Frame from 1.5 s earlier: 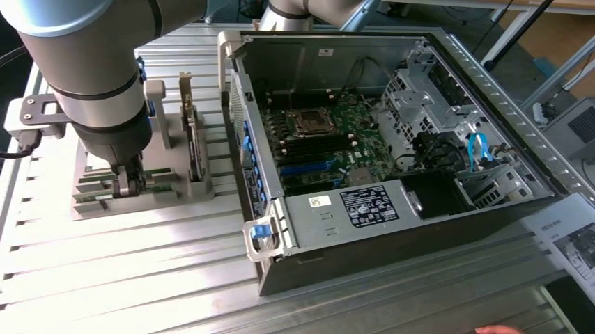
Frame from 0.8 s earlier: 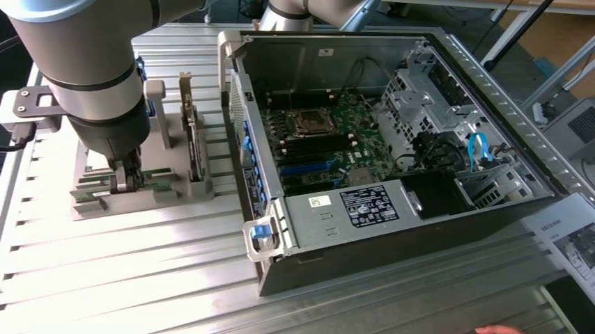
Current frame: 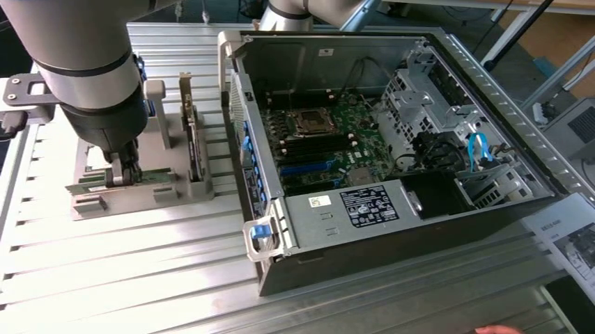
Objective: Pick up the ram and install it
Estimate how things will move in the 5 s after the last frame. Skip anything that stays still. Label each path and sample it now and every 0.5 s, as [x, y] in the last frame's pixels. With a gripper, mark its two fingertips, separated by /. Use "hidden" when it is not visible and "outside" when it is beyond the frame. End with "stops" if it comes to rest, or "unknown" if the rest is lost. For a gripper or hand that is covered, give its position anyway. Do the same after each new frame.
green RAM stick: [117, 184] [115, 179] [112, 175] [109, 171] [106, 165] [103, 159] [99, 154] [96, 148] [93, 143] [90, 138] [87, 134]
gripper: [119, 192]/[119, 193] [117, 188]/[117, 189] [114, 183]/[114, 184] [111, 177]/[110, 178] [107, 172]/[107, 173] [104, 166]/[103, 167] [100, 159]/[99, 160] [96, 153]/[96, 154] [93, 148]/[93, 149] [90, 143]/[90, 144] [88, 139]/[87, 140]

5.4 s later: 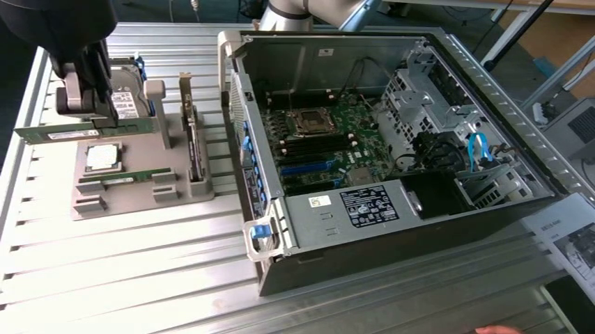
green RAM stick: [85, 130] [81, 126] [80, 124] [79, 122] [80, 122] [86, 122] [93, 122] [102, 121] [110, 120] [120, 120] [130, 119]
gripper: [86, 135]/[85, 136] [83, 131]/[82, 131] [81, 127]/[80, 128] [81, 126]/[80, 127] [81, 126]/[81, 127] [85, 126]/[85, 127] [91, 127]/[90, 128] [97, 127]/[97, 128] [105, 127]/[104, 128] [113, 127]/[112, 128] [121, 128]/[121, 129]

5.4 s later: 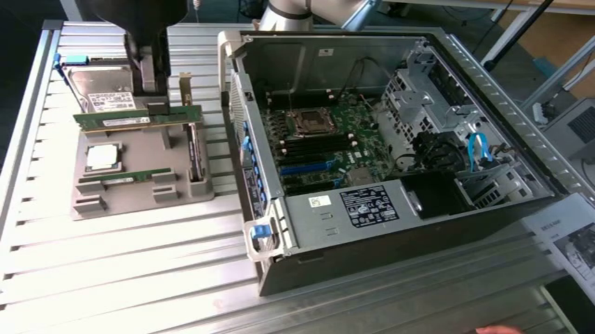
green RAM stick: [139, 119] [149, 118] [160, 117] [170, 116] [181, 115] [191, 115] [201, 114] [211, 113] [221, 112] [231, 112] [241, 111]
gripper: [128, 128]/[127, 129] [137, 128]/[136, 129] [145, 128]/[145, 129] [154, 129]/[154, 130] [164, 129]/[163, 130] [174, 129]/[173, 130] [183, 130]/[182, 131] [191, 130]/[191, 131] [201, 130]/[201, 131] [210, 131]/[210, 132] [220, 131]/[219, 132]

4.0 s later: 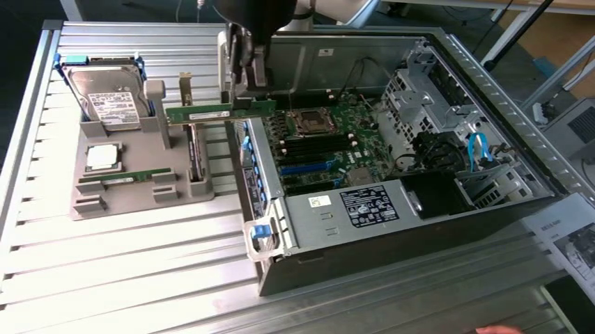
green RAM stick: [221, 112] [231, 112] [241, 111] [251, 110] [260, 110] [268, 109] [277, 109] [287, 108] [298, 107] [308, 106] [318, 105]
gripper: [201, 130]/[201, 131] [210, 131]/[210, 132] [220, 131]/[219, 132] [229, 131]/[229, 132] [239, 132]/[238, 133] [248, 132]/[248, 133] [259, 132]/[259, 133] [269, 133]/[269, 134] [279, 133]/[279, 134] [289, 133]/[289, 134] [300, 134]/[300, 135]

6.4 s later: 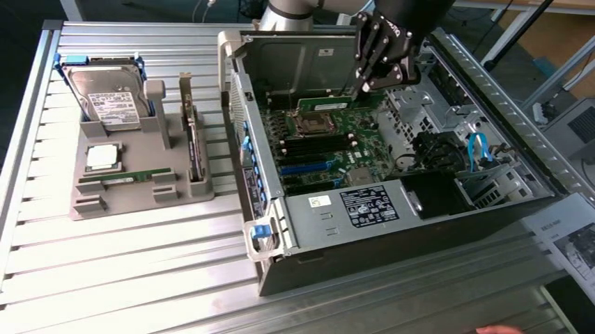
green RAM stick: [342, 103] [343, 103] [342, 102] [341, 100] [340, 97] [338, 94] [336, 91] [335, 89] [334, 87] stops
gripper: [327, 135]/[327, 135] [328, 135]/[328, 136] [328, 134]/[328, 135] [327, 131]/[328, 132] [327, 128]/[327, 129] [327, 125]/[327, 126] [326, 122]/[326, 123] [326, 120]/[326, 121] [326, 118]/[326, 119] stops

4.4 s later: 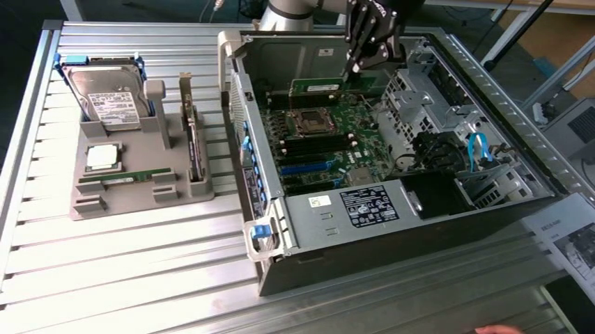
green RAM stick: [333, 85] [332, 84] [332, 83] [331, 82] [334, 82] [337, 82] [342, 81] stops
gripper: [325, 117]/[325, 118] [325, 115]/[325, 116] [325, 114]/[325, 114] [325, 113]/[325, 113] [326, 113]/[326, 113] [333, 113]/[333, 114] [337, 113]/[338, 114] stops

